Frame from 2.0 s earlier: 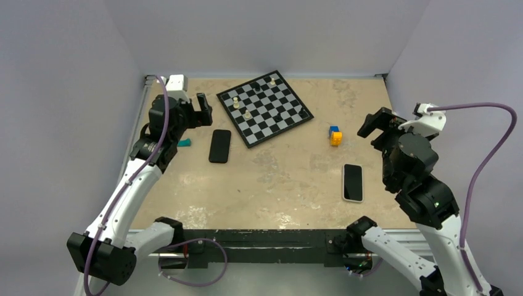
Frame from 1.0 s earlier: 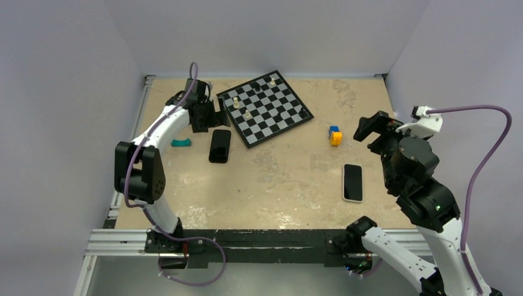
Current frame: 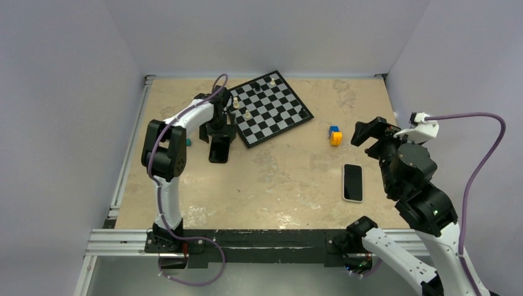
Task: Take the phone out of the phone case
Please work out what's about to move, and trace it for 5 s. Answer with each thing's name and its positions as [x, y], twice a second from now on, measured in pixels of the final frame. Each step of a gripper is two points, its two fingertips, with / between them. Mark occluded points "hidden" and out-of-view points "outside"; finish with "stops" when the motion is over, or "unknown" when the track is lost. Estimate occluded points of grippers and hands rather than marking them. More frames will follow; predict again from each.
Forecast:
black phone in black case: [220, 146] [220, 146] [220, 146] [221, 146] [222, 149] [227, 157] [237, 164] [243, 133] [243, 138] [250, 136] [264, 132]
robot's left gripper: [209, 142]/[231, 142] [208, 146]/[229, 146] [211, 154]/[232, 153] [215, 157]/[231, 155] [213, 161]/[231, 158] [220, 178]/[236, 172] [229, 172]/[242, 177] [235, 135]/[247, 151] [230, 139]/[242, 156] [226, 139]/[240, 157] [220, 126]/[241, 140]
robot's right gripper: [358, 121]/[386, 131] [358, 121]/[386, 132] [363, 124]/[390, 134] [361, 126]/[387, 136] [343, 126]/[369, 134] [293, 146]/[313, 147] [268, 151]/[285, 154] [267, 128]/[285, 131] [251, 117]/[266, 114] [243, 143]/[244, 143] [266, 135]/[266, 135]

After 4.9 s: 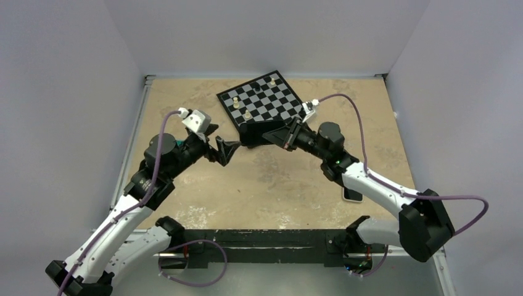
black phone in black case: [263, 133] [273, 124] [273, 127] [270, 132] [267, 166] [264, 179] [262, 170] [263, 152] [263, 159] stops
robot's left gripper: [219, 126]/[240, 141] [248, 134]/[256, 135] [251, 132]/[255, 135] [253, 132]/[253, 133] [254, 157]/[254, 159] [254, 168]/[255, 170] [244, 161]/[251, 173] [258, 162]/[258, 162] [257, 171]/[257, 171] [248, 169]/[250, 175] [250, 176]/[250, 177]
robot's right gripper: [264, 135]/[264, 135] [275, 128]/[275, 128] [275, 130]/[274, 131] [270, 136]/[269, 135] [263, 164]/[271, 151] [259, 178]/[259, 173] [261, 162]/[261, 162] [260, 144]/[260, 144] [261, 148]/[261, 145] [265, 146]/[265, 146] [266, 142]/[266, 142]

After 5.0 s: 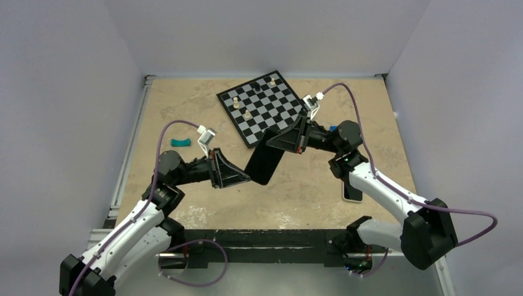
black phone in black case: [266, 157] [266, 155] [269, 144] [265, 140] [263, 136] [256, 130] [262, 142] [267, 133] [257, 131] [254, 131] [252, 133]
robot's left gripper: [250, 175]/[250, 177] [252, 182]/[252, 183] [260, 172]/[259, 172] [256, 160]/[258, 162] [254, 152]/[255, 153] [241, 142]/[243, 142] [244, 151]/[249, 154] [239, 164]/[245, 174] [249, 151]/[253, 160] stops
robot's right gripper: [266, 142]/[266, 142] [268, 143]/[267, 143] [259, 125]/[258, 126] [257, 119]/[257, 118] [257, 112]/[256, 111] [256, 106]/[255, 107] [261, 111]/[260, 112] [273, 105]/[272, 106] [258, 104]/[257, 105] stops

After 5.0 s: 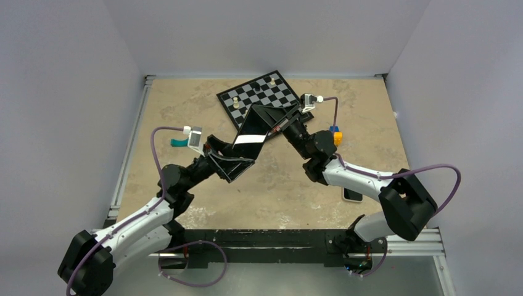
black phone in black case: [252, 133] [250, 138] [251, 146] [254, 147] [255, 137] [253, 137] [252, 137] [253, 135] [253, 134] [260, 140] [265, 147]
robot's left gripper: [249, 147]/[253, 159] [254, 155]/[254, 156] [252, 165]/[252, 166] [252, 162]/[252, 165] [251, 159]/[251, 162] [252, 162]/[252, 164] [252, 160]/[252, 163] [253, 157]/[253, 160] [251, 157]/[251, 158] [236, 162]/[242, 177] [245, 165]/[247, 176]
robot's right gripper: [253, 106]/[252, 106] [252, 114]/[252, 114] [252, 135]/[253, 133] [260, 135]/[261, 134] [261, 125]/[262, 124] [261, 127]/[261, 126] [257, 123]/[256, 123] [258, 120]/[257, 121] [258, 119]/[257, 120] [263, 123]/[263, 124] [266, 133]/[266, 132]

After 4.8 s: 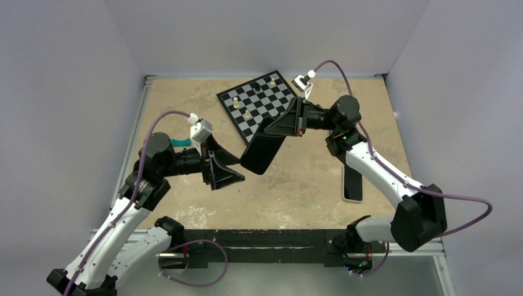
robot's left gripper: [241, 161]/[245, 176] [248, 168]/[249, 175] [252, 171]/[251, 174] [254, 171]/[252, 175] [254, 166]/[253, 169] [247, 160]/[248, 172] [250, 163]/[249, 178] [252, 167]/[252, 171] [253, 165]/[252, 169] [254, 161]/[253, 165] [253, 160]/[252, 165]
robot's right gripper: [265, 130]/[264, 130] [266, 134]/[266, 133] [266, 136]/[266, 136] [269, 135]/[268, 134] [263, 126]/[262, 127] [258, 129]/[257, 129] [255, 128]/[255, 128] [257, 128]/[256, 127] [256, 125]/[254, 125] [256, 122]/[255, 122] [253, 120]/[251, 120]

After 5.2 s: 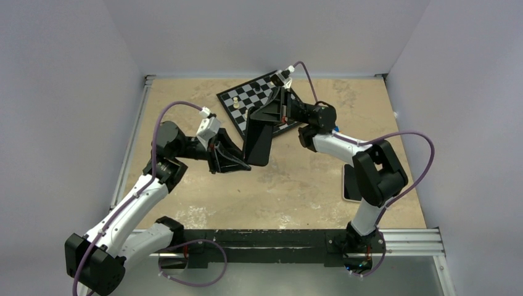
black phone in black case: [259, 137] [258, 136] [264, 143] [270, 138] [275, 132] [278, 128] [278, 128] [279, 130] [279, 138] [279, 125] [275, 123]
robot's left gripper: [253, 159]/[252, 164] [253, 160]/[252, 163] [245, 149]/[249, 166] [252, 147]/[257, 161] [255, 153]/[258, 170] [265, 157]/[265, 165] [268, 156]/[268, 160] [270, 157]/[270, 158] [267, 145]/[267, 145] [251, 153]/[253, 160] [260, 147]/[260, 150]
robot's right gripper: [249, 118]/[248, 119] [244, 116]/[243, 117] [250, 121]/[249, 121] [258, 114]/[258, 115] [263, 108]/[263, 108] [264, 108]/[264, 108] [264, 108]/[264, 108] [264, 109]/[264, 109] [266, 115]/[265, 115] [268, 102]/[268, 102] [266, 98]/[266, 99]

